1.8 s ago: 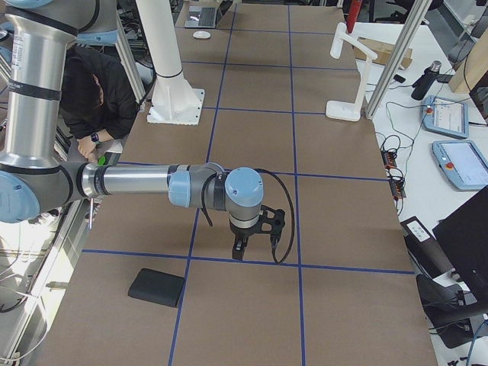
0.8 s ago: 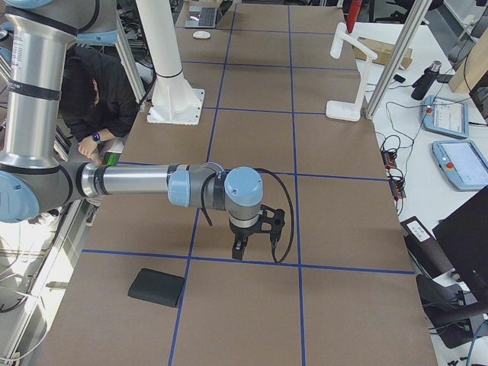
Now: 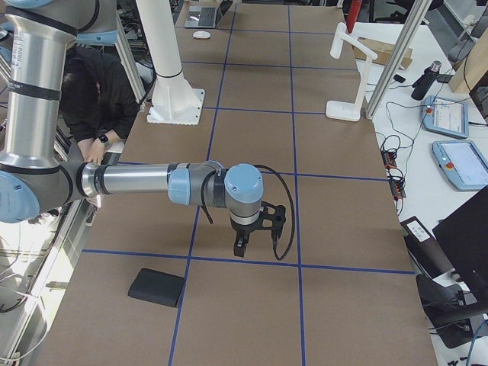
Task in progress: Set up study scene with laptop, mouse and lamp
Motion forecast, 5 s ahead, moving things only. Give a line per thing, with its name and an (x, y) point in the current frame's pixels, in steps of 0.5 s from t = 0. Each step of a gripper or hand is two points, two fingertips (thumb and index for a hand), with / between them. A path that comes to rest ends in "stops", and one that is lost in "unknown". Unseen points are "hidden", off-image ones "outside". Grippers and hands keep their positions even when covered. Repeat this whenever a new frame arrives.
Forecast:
hand on the left: (93, 156)/(91, 162) (96, 151)/(98, 157) (99, 146)/(105, 152) (100, 146)/(106, 151) (101, 145)/(108, 150) stops
hand on the right: (89, 155)/(97, 163) (89, 148)/(90, 156) (89, 142)/(83, 150) (91, 141)/(85, 148) (92, 140)/(88, 147) (93, 139)/(88, 146) stops
robot's right gripper: (249, 224)/(243, 251) (257, 218)/(253, 245) (259, 219)/(255, 246) (261, 212)/(258, 239) (262, 208)/(259, 235) (263, 206)/(260, 233) (261, 203)/(259, 231) stops

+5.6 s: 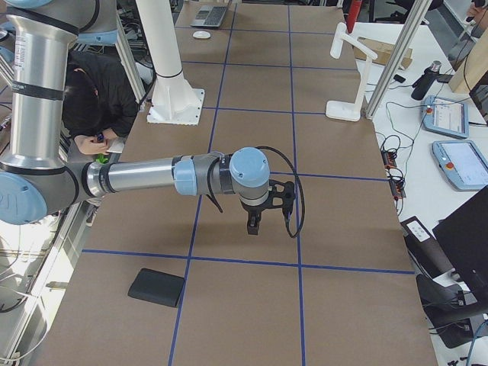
grey laptop: (213, 12) (225, 11) (237, 9) (246, 22) (254, 37) (259, 50) (267, 60) (275, 70) (280, 75) (285, 76) (289, 78)
robot's left gripper: outside outside outside outside outside (280, 11)/(281, 12) (287, 22)/(288, 22) (295, 35)/(296, 35) (302, 41)/(302, 41) (306, 43)/(307, 44) (310, 46)/(311, 47)
robot's right gripper: (259, 201)/(256, 228) (259, 201)/(255, 229) (258, 203)/(254, 230) (249, 208)/(244, 235) (249, 210)/(243, 237) (249, 210)/(243, 237) (250, 210)/(244, 237) (250, 210)/(244, 237) (252, 210)/(245, 237) stops

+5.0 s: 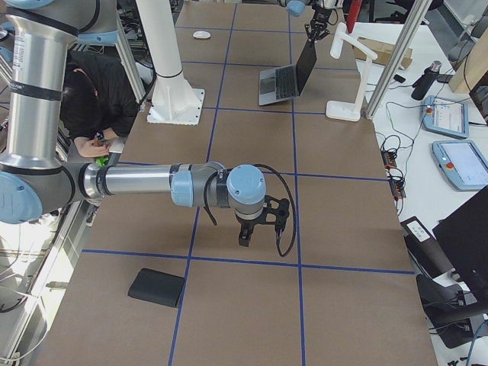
grey laptop: (289, 79) (293, 80) (297, 81) stops
robot's left gripper: (310, 46)/(311, 47) (314, 49)/(315, 49) (317, 51)/(318, 51) (316, 53)/(317, 53) (315, 55)/(316, 55) (312, 54)/(320, 56) (311, 47)/(327, 49) (310, 32)/(327, 32) (302, 26)/(318, 27) (294, 23)/(308, 25) (288, 23)/(300, 25)
robot's right gripper: (254, 211)/(248, 238) (254, 211)/(248, 238) (254, 212)/(248, 238) (254, 212)/(248, 239) (254, 212)/(248, 239) (254, 212)/(248, 239) (255, 211)/(249, 238) (256, 202)/(252, 228) (251, 199)/(247, 226) (236, 212)/(232, 238) (215, 236)/(219, 262)

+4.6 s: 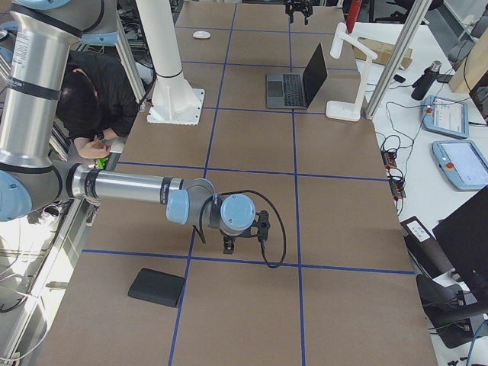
robot's left gripper: (293, 22)/(306, 24) (286, 23)/(297, 26) (283, 23)/(294, 26) (283, 22)/(293, 25) (282, 25)/(292, 28) stops
robot's right gripper: (231, 217)/(228, 243) (212, 240)/(216, 266) (199, 252)/(206, 276) (182, 260)/(190, 284) (173, 267)/(181, 291) (173, 272)/(181, 297) (175, 276)/(183, 301) (173, 277)/(180, 302) stops

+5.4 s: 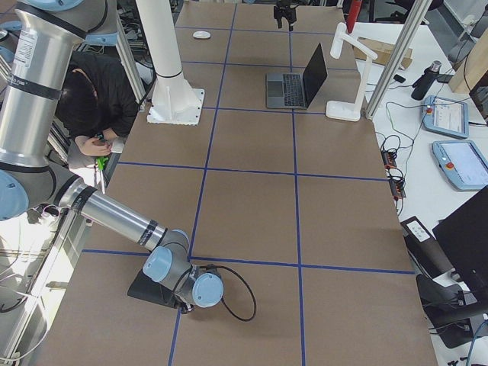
black mouse pad: (156, 287) (153, 286) (168, 268) (184, 248) (216, 213) (237, 170) (246, 148) (249, 144) (259, 141) (269, 139) (278, 136)
hand on the left: (104, 145)/(111, 149) (104, 145)/(111, 149) (103, 144)/(111, 148) (103, 143)/(111, 146) (103, 144)/(111, 148) (103, 145)/(110, 149) (103, 147)/(109, 152) (103, 150)/(108, 156) (103, 151)/(107, 158) (103, 152)/(107, 159) (102, 154)/(105, 162)
hand on the right: (97, 140)/(91, 146) (96, 139)/(91, 145) (96, 138)/(90, 144) (96, 138)/(90, 144) (97, 139)/(91, 145) (97, 139)/(91, 145) (96, 140)/(93, 146) (95, 141)/(96, 149) (95, 142)/(98, 149) (95, 142)/(99, 150) (95, 143)/(101, 152)
robot's left gripper: (281, 28)/(291, 31) (280, 28)/(291, 31) (280, 29)/(290, 32) (278, 29)/(288, 32) (274, 26)/(281, 31) (269, 20)/(273, 26) stops
robot's right gripper: (171, 276)/(179, 301) (168, 278)/(173, 297) (173, 282)/(173, 282) (194, 231)/(194, 231) (223, 196)/(223, 196) (245, 154)/(245, 154) (249, 129)/(249, 129) (254, 130)/(254, 131) (271, 133)/(271, 133) (285, 126)/(285, 126) (294, 125)/(293, 125)

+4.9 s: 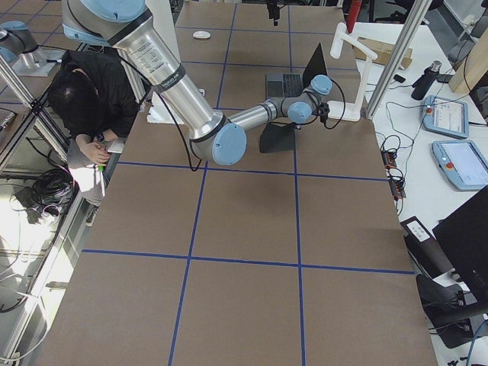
black mouse pad: (278, 137) (280, 134) (281, 130) stops
green-handled reacher tool: (103, 184) (103, 185) (101, 187) (89, 209) (75, 227) (53, 203) (40, 166) (45, 140) (52, 146) (60, 154) (67, 161)
hand on the left: (103, 153)/(106, 160) (101, 160)/(101, 169) (98, 167)/(96, 178) (96, 172)/(93, 181) (92, 175)/(89, 183) (89, 171)/(84, 179) (88, 168)/(83, 174) stops
hand on the right: (95, 143)/(101, 151) (96, 147)/(103, 154) (96, 151)/(106, 156) (98, 154)/(110, 158) (98, 156)/(111, 160) (94, 156)/(106, 161) (93, 154)/(104, 159) (92, 150)/(101, 155) stops
robot's left gripper: (271, 18)/(276, 25) (272, 19)/(277, 26) (273, 19)/(278, 26) (274, 19)/(278, 26) (275, 19)/(279, 26) (275, 19)/(280, 25) (274, 17)/(277, 24) (262, 13)/(264, 20) (246, 11)/(249, 17) (230, 11)/(232, 17) (220, 19)/(222, 26)
robot's right gripper: (293, 126)/(293, 126) (296, 123)/(296, 123) (298, 122)/(298, 122) (299, 119)/(299, 119) (301, 112)/(302, 120) (311, 100)/(314, 115) (315, 106)/(317, 122) (307, 119)/(306, 136) (291, 123)/(290, 140) (286, 128)/(286, 145) (286, 127)/(287, 144)

